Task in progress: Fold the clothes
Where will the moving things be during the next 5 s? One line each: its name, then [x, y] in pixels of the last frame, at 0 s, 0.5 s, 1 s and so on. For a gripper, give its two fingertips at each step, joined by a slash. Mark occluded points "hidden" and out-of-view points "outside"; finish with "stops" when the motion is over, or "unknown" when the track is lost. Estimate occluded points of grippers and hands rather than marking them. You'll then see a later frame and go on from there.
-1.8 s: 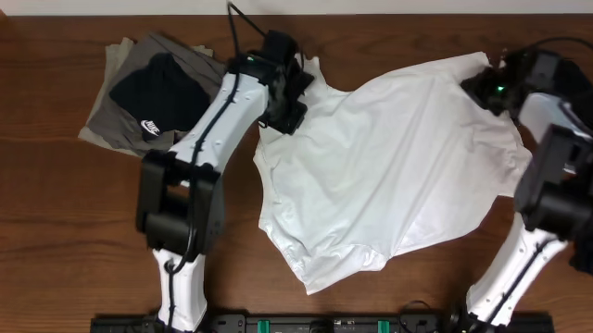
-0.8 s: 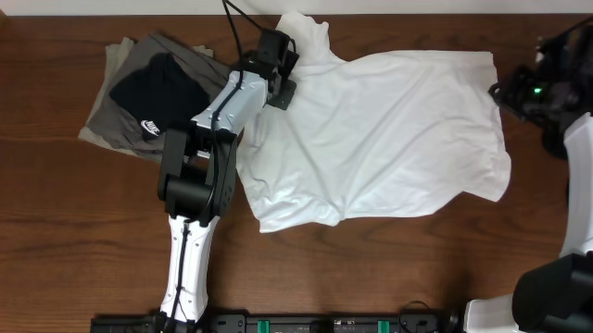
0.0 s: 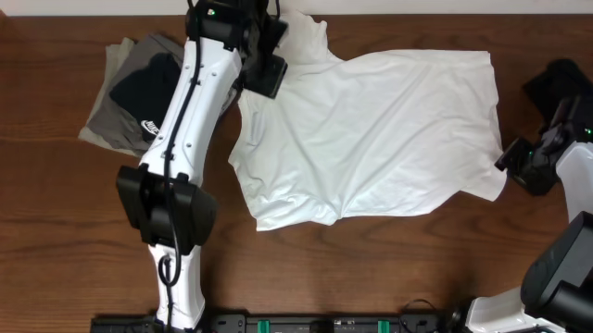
white t-shirt: [365, 131] [365, 131] [367, 131] [371, 130] [371, 131] [371, 131] [371, 131] [371, 131] [369, 131] [357, 154] [357, 154]
robot's left gripper: [252, 81]/[276, 91] [258, 134]/[280, 141] [257, 164]/[278, 170] [258, 164]/[278, 170] [256, 163]/[277, 170] [246, 160]/[269, 167] [224, 188]/[252, 191] [262, 239]/[282, 245] [270, 228]/[275, 230] [258, 256]/[259, 256] [258, 252]/[260, 252]
robot's right gripper: [499, 166]/[517, 181] [487, 185]/[499, 195] [513, 188]/[513, 188] [543, 162]/[560, 174] [524, 185]/[540, 198] [489, 172]/[507, 188] [475, 160]/[492, 176] [475, 160]/[491, 175] [474, 160]/[491, 176] [474, 162]/[490, 177] [480, 182]/[498, 201]

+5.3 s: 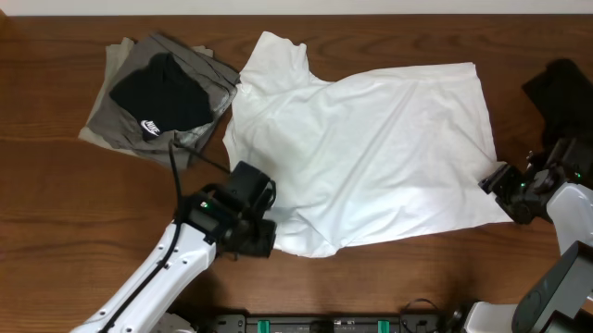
robot's left gripper: [264, 239]/[268, 240] [251, 201]/[282, 209] [265, 212]/[290, 219] [276, 224]/[277, 225] [262, 234]/[263, 234] [237, 261]/[256, 262] [239, 226]/[269, 229] [238, 240]/[268, 243] [248, 257]/[278, 258] [258, 261]/[281, 259] [272, 277]/[272, 277]
robot's right gripper: [482, 183]/[500, 202] [483, 183]/[501, 202] [483, 181]/[501, 200] [483, 181]/[501, 200] [483, 181]/[501, 200] [496, 190]/[513, 212] [486, 204]/[503, 227] [498, 214]/[498, 214] [508, 205]/[508, 205] stops

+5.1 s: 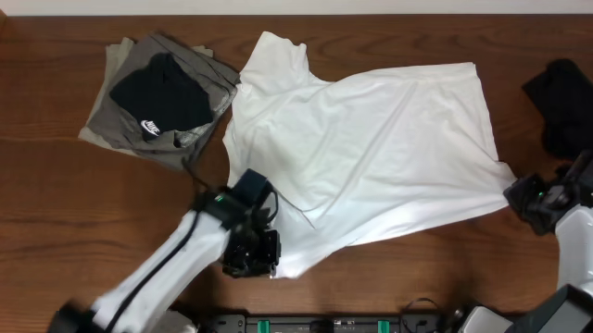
white t-shirt: [354, 154] [356, 145] [356, 128] [353, 126] [351, 126] [350, 126] [348, 128] [347, 130] [358, 141] [364, 150] [365, 154]
robot's left gripper: [273, 273]/[275, 273] [280, 233]/[281, 233] [269, 188]/[270, 188] [256, 163]/[257, 163] [216, 171]/[256, 171] [248, 197]/[265, 198] [248, 208]/[249, 208] [245, 202]/[246, 202] [237, 204]/[238, 204] [229, 211]/[231, 212] [210, 185]/[238, 187]
robot's right gripper: [514, 197]/[514, 197] [517, 171]/[517, 171] [518, 136]/[518, 136] [497, 113]/[497, 113] [479, 126]/[492, 144] [472, 147]/[484, 160] [480, 142]/[492, 152] [480, 148]/[493, 156] [504, 166]/[504, 166] [517, 176]/[517, 176] [523, 164]/[533, 174]

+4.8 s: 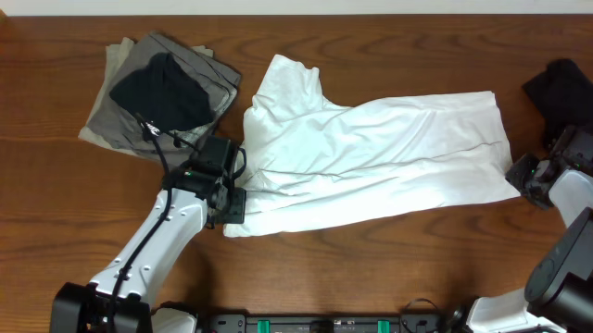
white t-shirt: [365, 154] [365, 154] [365, 154] [365, 154] [366, 156] [367, 159] [368, 161] [368, 163] [370, 175] [368, 186] [367, 189]
robot's left gripper: [209, 207]/[236, 210] [228, 124]/[257, 129] [262, 67]/[294, 75] [268, 74]/[291, 80] [272, 94]/[273, 94] [278, 85]/[278, 86] [286, 107]/[287, 108] [284, 109]/[285, 110] [260, 141]/[261, 142] [253, 170]/[256, 171] [248, 170]/[265, 176]
robot's right gripper: [516, 175]/[528, 185] [510, 132]/[520, 139] [474, 127]/[487, 137] [472, 129]/[486, 138] [490, 113]/[498, 118] [484, 96]/[497, 104] [481, 89]/[492, 95] [486, 98]/[486, 98] [521, 105]/[521, 105] [523, 135]/[526, 137] [516, 119]/[547, 138]

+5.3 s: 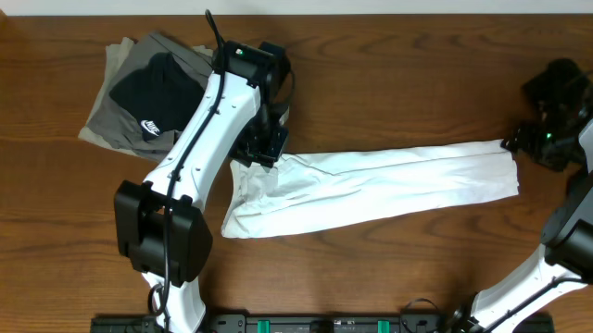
white t-shirt: [367, 189] [367, 188] [367, 188] [367, 188] [367, 188] [381, 184] [416, 174] [395, 179] [380, 184] stops
robot's left gripper: [251, 165]/[267, 170] [216, 130]/[239, 132] [200, 125]/[228, 127] [200, 125]/[228, 127] [200, 125]/[229, 127] [200, 125]/[229, 127] [200, 125]/[229, 127] [199, 125]/[229, 127] [197, 125]/[232, 127] [208, 145]/[244, 145] [271, 181]/[298, 175]
robot's right gripper: [504, 145]/[532, 158] [498, 160]/[519, 167] [500, 168]/[500, 168] [509, 153]/[531, 160] [498, 163]/[517, 166] [500, 167]/[500, 167] [555, 133]/[555, 133] [446, 145]/[446, 145] [400, 163]/[407, 162] [403, 152]/[412, 152] [434, 141]/[442, 146]

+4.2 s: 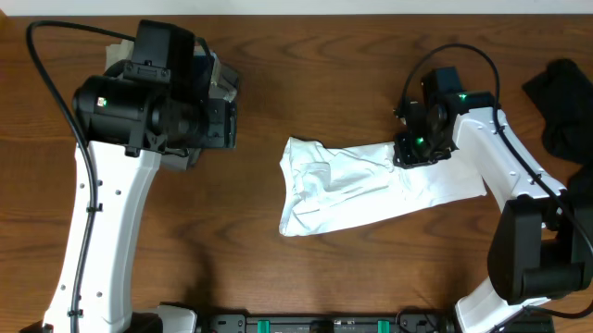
white t-shirt: [378, 184] [378, 184] [378, 184] [368, 186] [318, 193] [313, 193] [316, 192] [315, 192] [315, 191] [319, 192] [326, 195]
robot's left gripper: [196, 125]/[233, 128] [241, 163]/[273, 160] [291, 186]/[317, 180] [319, 191]/[322, 191] [265, 186]/[267, 186] [295, 164]/[296, 164] [335, 192]/[356, 203] [246, 151]/[277, 154] [219, 143]/[251, 142] [215, 140]/[248, 139] [212, 131]/[249, 130]
robot's right gripper: [394, 162]/[402, 161] [424, 147]/[433, 150] [433, 141]/[441, 145] [433, 140]/[441, 144] [433, 140]/[440, 144] [433, 138]/[440, 142] [432, 139]/[440, 143] [372, 140]/[379, 139] [317, 158]/[327, 151] [316, 176]/[316, 176] [364, 195]/[364, 195]

